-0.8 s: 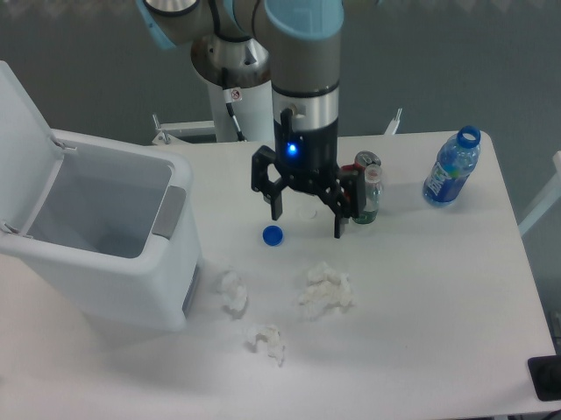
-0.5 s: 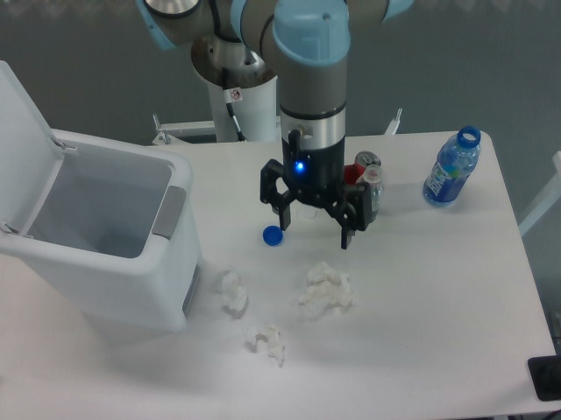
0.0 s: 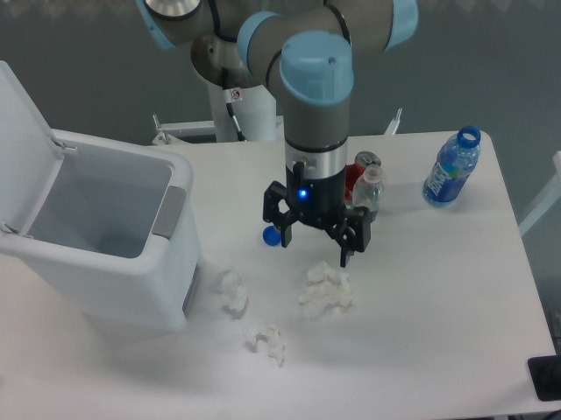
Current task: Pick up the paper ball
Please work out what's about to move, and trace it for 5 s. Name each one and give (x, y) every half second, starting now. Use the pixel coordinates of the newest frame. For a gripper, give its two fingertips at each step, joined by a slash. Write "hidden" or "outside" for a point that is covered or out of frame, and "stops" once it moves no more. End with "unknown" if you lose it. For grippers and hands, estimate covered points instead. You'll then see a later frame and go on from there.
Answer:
small crumpled white paper ball: (266, 342) (266, 342) (266, 342) (266, 342) (266, 342) (266, 342) (266, 343) (267, 350) (283, 353) (310, 321) (335, 272)
gripper: (343, 262)/(289, 244) (326, 288)/(276, 267) (303, 322)/(260, 295) (296, 338)/(263, 302) (288, 355)/(260, 316) (270, 360)/(244, 320) (266, 356)/(241, 316) (253, 340)/(253, 339) (258, 340)/(258, 340) (318, 307)/(318, 307) (313, 251)/(313, 251)

